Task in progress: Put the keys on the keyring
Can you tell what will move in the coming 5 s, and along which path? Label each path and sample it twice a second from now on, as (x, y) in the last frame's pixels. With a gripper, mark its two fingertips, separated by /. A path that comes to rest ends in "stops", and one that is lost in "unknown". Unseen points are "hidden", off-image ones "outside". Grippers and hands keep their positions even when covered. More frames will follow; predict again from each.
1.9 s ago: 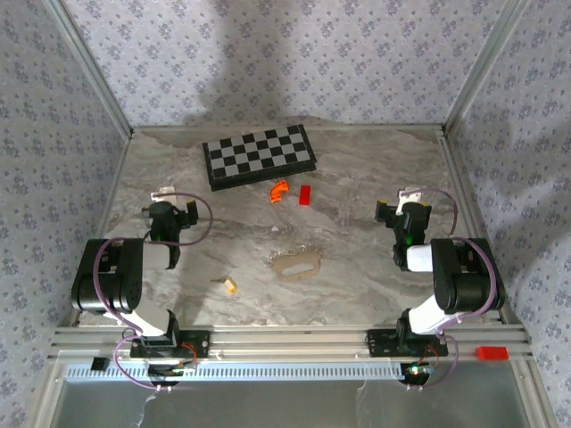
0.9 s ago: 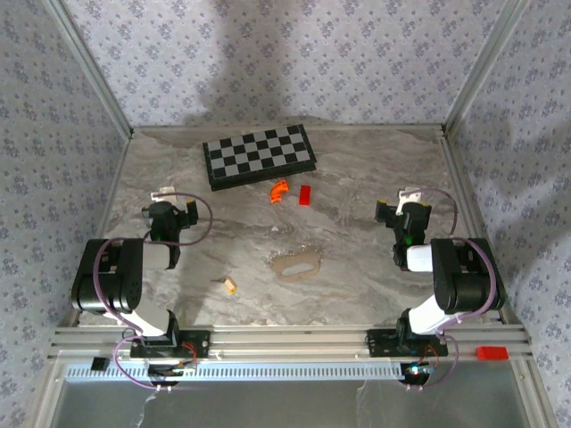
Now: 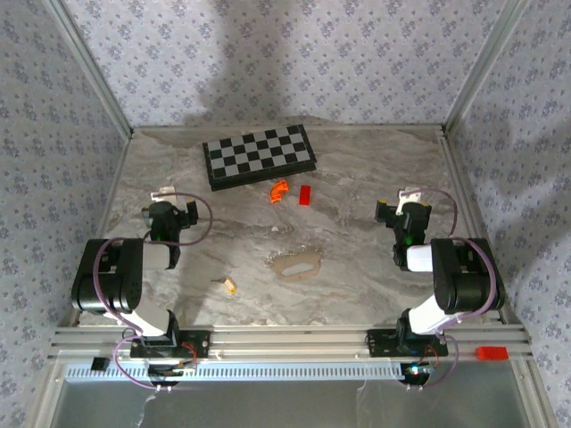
robot's left gripper: (155, 207)/(186, 202) (155, 207)/(186, 202) (155, 207)/(186, 202) (155, 205)/(186, 200) (165, 202)/(198, 198) (216, 232)/(244, 233) (234, 256)/(254, 257) (236, 255)/(252, 254) (234, 250)/(249, 249) stops
robot's right gripper: (386, 201)/(417, 204) (386, 201)/(417, 204) (386, 201)/(417, 204) (384, 201)/(415, 204) (376, 181)/(410, 187) (326, 218)/(356, 214) (296, 253)/(318, 244) (279, 270)/(292, 262) (270, 265)/(277, 261) stops

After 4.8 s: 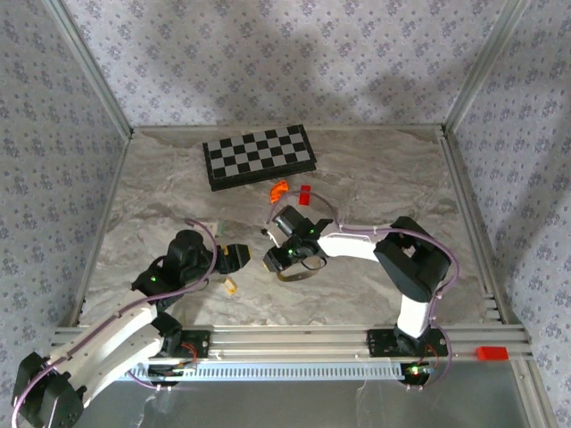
metal keyring plate with small rings: (295, 264) (295, 264) (295, 264) (292, 261) (282, 256) (293, 263) (302, 270) (302, 272) (298, 274) (298, 271) (299, 267)
robot's left gripper: (234, 249)/(249, 248) (234, 249)/(249, 248) (234, 248)/(249, 247) (234, 246)/(249, 246) (263, 242)/(270, 255) (279, 247)/(282, 263) (285, 248)/(288, 263) (293, 246)/(295, 256) (296, 247)/(296, 249) stops
robot's right gripper: (268, 265)/(274, 261) (269, 265)/(273, 263) (270, 264)/(271, 263) (275, 258)/(275, 257) (285, 249)/(285, 249) (296, 252)/(296, 252) (299, 253)/(299, 253) (301, 249)/(301, 249) (301, 249)/(301, 248) (301, 248)/(301, 248) (302, 257)/(303, 242)

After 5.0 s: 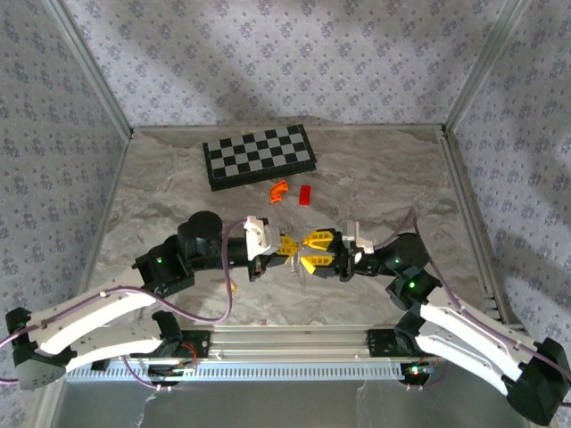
metal keyring plate with small rings: (299, 267) (292, 267) (285, 276) (289, 278) (290, 275) (292, 272) (292, 265) (300, 272) (298, 273) (304, 276) (292, 276)
robot's left gripper: (297, 247)/(297, 247) (293, 250)/(293, 250) (286, 258)/(286, 258) (284, 262)/(284, 262) (285, 264)/(285, 264) (279, 252)/(282, 266) (285, 250)/(286, 258) (295, 247)/(297, 254) (296, 248)/(298, 256) stops
robot's right gripper: (302, 257)/(303, 242) (299, 258)/(302, 245) (297, 261)/(299, 251) (290, 267)/(292, 257) (288, 266)/(288, 264) (291, 262)/(291, 262) (298, 247)/(298, 247) (300, 250)/(300, 249) (301, 251)/(301, 251) stops

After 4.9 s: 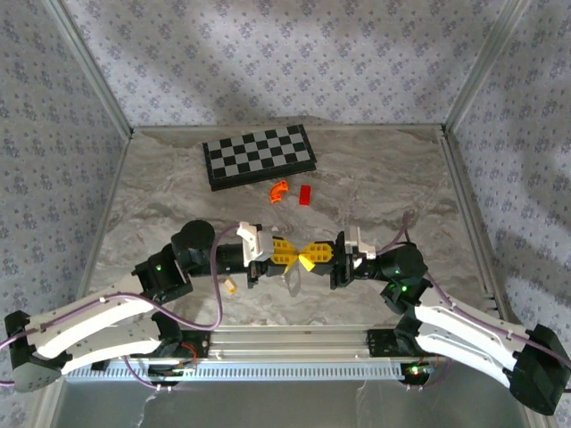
robot's left gripper: (296, 250)/(297, 256) (296, 255)/(296, 255) (286, 255)/(286, 255) (282, 262)/(282, 262) (282, 263)/(283, 263) (278, 257)/(281, 268) (287, 250)/(289, 262) (290, 251)/(292, 261) (291, 258)/(292, 261) (292, 261)/(292, 261) (286, 255)/(286, 255)
robot's right gripper: (300, 255)/(300, 254) (300, 257)/(300, 256) (297, 270)/(300, 256) (290, 267)/(292, 257) (288, 264)/(288, 264) (293, 264)/(293, 264) (294, 261)/(294, 261) (295, 262)/(295, 262) (296, 262)/(296, 261) (296, 262)/(296, 261) (301, 262)/(306, 236)

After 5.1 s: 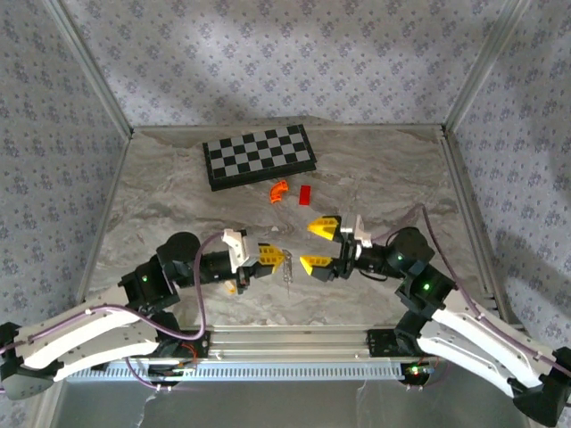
metal keyring plate with small rings: (287, 272) (273, 277) (259, 287) (256, 293) stops
key with yellow tag: (227, 284) hidden hidden hidden hidden hidden hidden hidden hidden (249, 280) (278, 280)
robot's left gripper: (283, 255)/(283, 255) (268, 263)/(268, 263) (257, 272)/(257, 272) (250, 275)/(250, 275) stops
robot's right gripper: (301, 256)/(307, 228) (282, 227)/(300, 211) (248, 249)/(259, 233) (239, 274)/(241, 253) (236, 284)/(236, 262) (229, 281)/(228, 266) (226, 278)/(225, 269) (226, 280)/(225, 276) (226, 278)/(226, 278) (255, 268)/(255, 268) (294, 278)/(294, 277)

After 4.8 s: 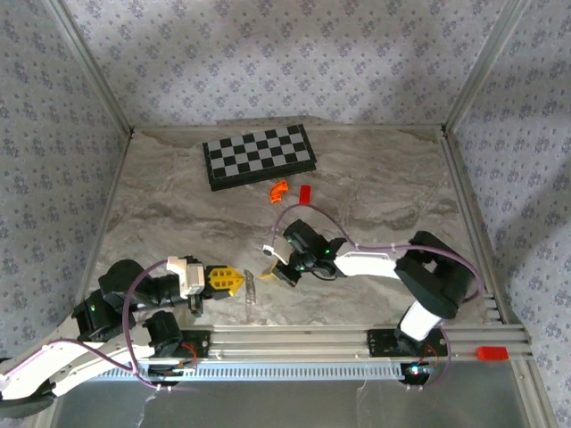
metal keyring plate with small rings: (250, 294) (256, 292) (257, 290) (258, 289) (257, 290) (260, 289) stops
key with yellow tag: (268, 276) (294, 286) (295, 286) (295, 286) (296, 286) (297, 284) (300, 285) (304, 291) (308, 296) stops
robot's left gripper: (245, 277)/(245, 277) (250, 275)/(250, 275) (252, 273)/(252, 273) stops
robot's right gripper: (273, 271)/(273, 271) (302, 282)/(302, 282) (300, 279)/(307, 273) (307, 290)/(315, 284) (303, 286)/(307, 282) (303, 283)/(303, 282) (315, 287)/(316, 287) (322, 302)/(322, 302) (314, 300)/(323, 294) (318, 304)/(332, 297) (317, 302)/(324, 298)

